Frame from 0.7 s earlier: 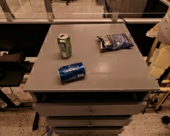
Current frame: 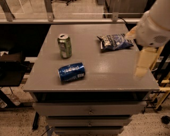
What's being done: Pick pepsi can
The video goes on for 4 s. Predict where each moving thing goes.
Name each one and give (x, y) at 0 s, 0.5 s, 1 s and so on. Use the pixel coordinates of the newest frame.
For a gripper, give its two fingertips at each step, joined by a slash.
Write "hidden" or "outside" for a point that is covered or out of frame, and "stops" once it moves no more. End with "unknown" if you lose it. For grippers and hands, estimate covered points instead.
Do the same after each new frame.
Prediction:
blue pepsi can: (72, 72) (72, 72) (72, 72) (72, 72) (72, 72) (72, 72) (73, 75) (75, 76) (76, 71)
robot gripper: (125, 38)/(137, 78) (97, 46)/(115, 81) (83, 51)/(104, 83) (75, 53)/(97, 85) (68, 55)/(90, 86) (66, 62)/(86, 89) (66, 67)/(80, 87) (68, 69)/(77, 84) (69, 65)/(77, 79)

